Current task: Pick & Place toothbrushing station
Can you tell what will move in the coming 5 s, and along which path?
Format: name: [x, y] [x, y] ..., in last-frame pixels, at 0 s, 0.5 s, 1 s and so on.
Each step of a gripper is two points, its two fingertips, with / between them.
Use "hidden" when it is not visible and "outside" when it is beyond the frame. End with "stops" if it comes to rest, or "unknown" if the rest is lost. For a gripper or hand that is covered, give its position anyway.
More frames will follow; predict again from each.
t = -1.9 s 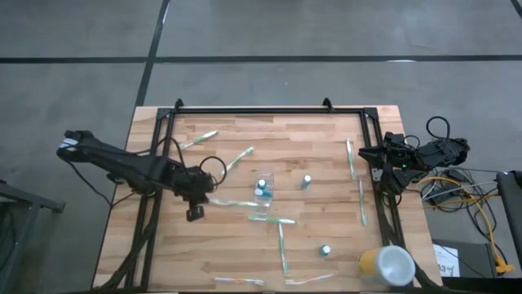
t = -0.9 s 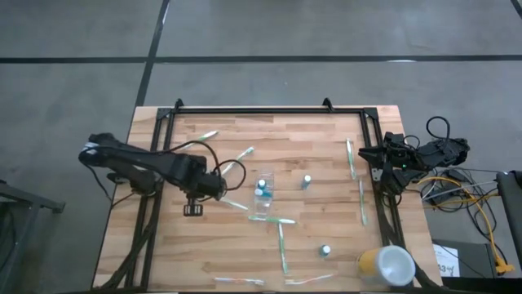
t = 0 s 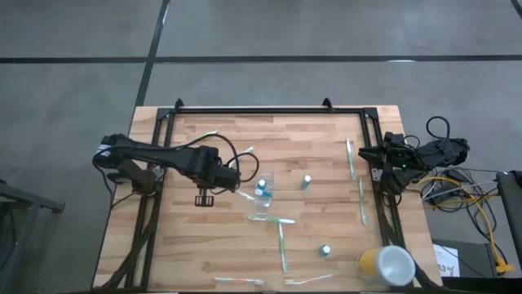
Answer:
green and white wrapped toothbrush: [241, 194] [244, 189] [247, 186] [251, 182] [255, 178] [259, 174] [260, 173] [258, 174] stops
robot's left gripper: [211, 179]/[211, 179] [215, 179]/[215, 179] [220, 178]/[220, 178] [230, 172]/[230, 172] [232, 166]/[232, 166] [235, 163]/[235, 163] stops
robot's right gripper: [358, 154]/[358, 151] [358, 154]/[358, 151] [358, 154]/[358, 151] [358, 154]/[358, 151] [358, 154]/[358, 151] [358, 154]/[358, 151] [357, 153]/[357, 150] [348, 155]/[349, 154] [323, 171]/[324, 168] [313, 177]/[316, 171] [306, 188]/[310, 179]

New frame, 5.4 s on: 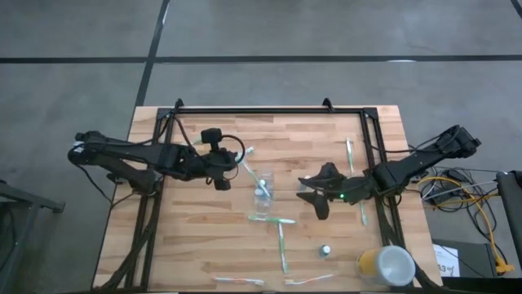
green and white wrapped toothbrush: [254, 176] [257, 177] [258, 179] [261, 183] [261, 185] [258, 185] [256, 184] [257, 184] [258, 179] [261, 172] [265, 167]
robot's left gripper: [237, 153]/[237, 153] [243, 152]/[243, 152] [245, 157]/[245, 157] [249, 157]/[249, 157] [252, 159]/[252, 159] [251, 161]/[251, 161] [251, 160]/[251, 160] [250, 158]/[250, 160] [249, 153]/[250, 161] [236, 136]/[239, 145] [235, 136]/[240, 145]
robot's right gripper: [297, 194]/[301, 183] [282, 198]/[286, 189] [271, 184]/[275, 176] [265, 167]/[269, 161] [252, 169]/[256, 161] [244, 171]/[248, 164] [249, 169]/[250, 166] [249, 169]/[250, 166] [249, 169]/[250, 166] [258, 151]/[260, 149] [262, 148]/[264, 146]

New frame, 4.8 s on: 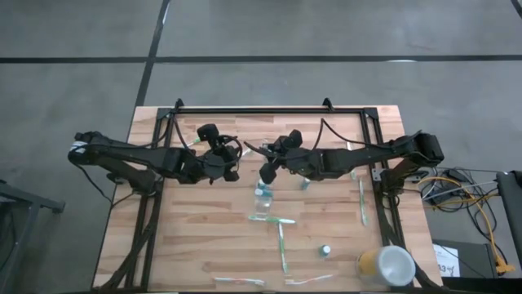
robot's left gripper: [236, 136]/[240, 145] [235, 136]/[239, 145] [235, 136]/[239, 145] [235, 136]/[239, 145] [235, 136]/[239, 145] [229, 133]/[233, 142] [221, 132]/[225, 142] [222, 135]/[226, 145] [222, 135]/[225, 145] [212, 127]/[217, 136] [206, 136]/[211, 145]
robot's right gripper: [261, 147]/[263, 145] [264, 152]/[266, 150] [264, 154]/[267, 151] [263, 157]/[268, 152] [278, 148]/[282, 144] [299, 165]/[304, 162] [306, 177]/[311, 175] [308, 186]/[313, 184] [307, 183]/[312, 181] [308, 183]/[313, 181] [308, 178]/[313, 176]

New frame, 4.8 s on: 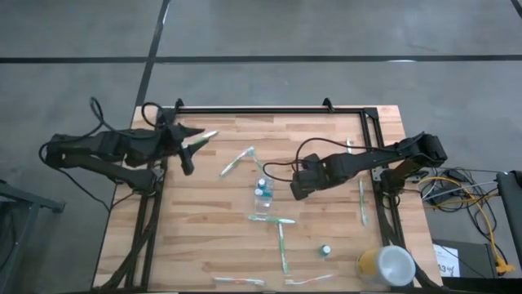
robot's left gripper: [204, 130]/[208, 139] [211, 142]/[216, 149] stops
robot's right gripper: [308, 184]/[313, 181] [308, 175]/[313, 172] [306, 176]/[311, 173] [303, 175]/[308, 172] [303, 175]/[308, 173] [303, 173]/[310, 170] [303, 181]/[311, 178] stops

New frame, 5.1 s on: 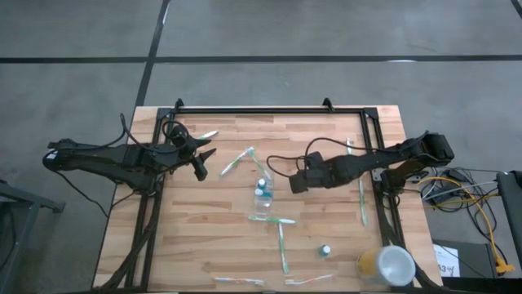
robot's right gripper: [302, 178]/[307, 176] [301, 174]/[307, 172] [301, 176]/[307, 175] [302, 177]/[306, 176] [302, 177]/[307, 176] [295, 171]/[299, 169] [281, 173]/[284, 170] [274, 181]/[278, 179] [271, 185]/[276, 183] [270, 186]/[275, 183] [272, 183]/[278, 179]

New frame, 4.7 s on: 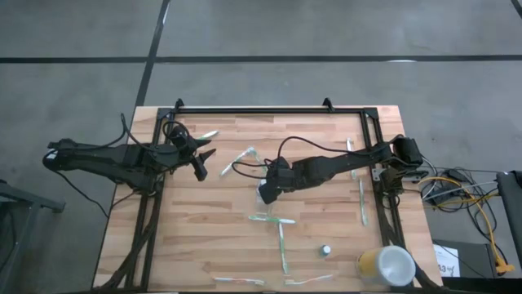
robot's right gripper: [270, 186]/[276, 183] [280, 179]/[287, 175] [297, 195]/[303, 191] [318, 223]/[322, 216] [335, 237]/[340, 229] [327, 248]/[332, 242] [324, 253]/[330, 247] stops

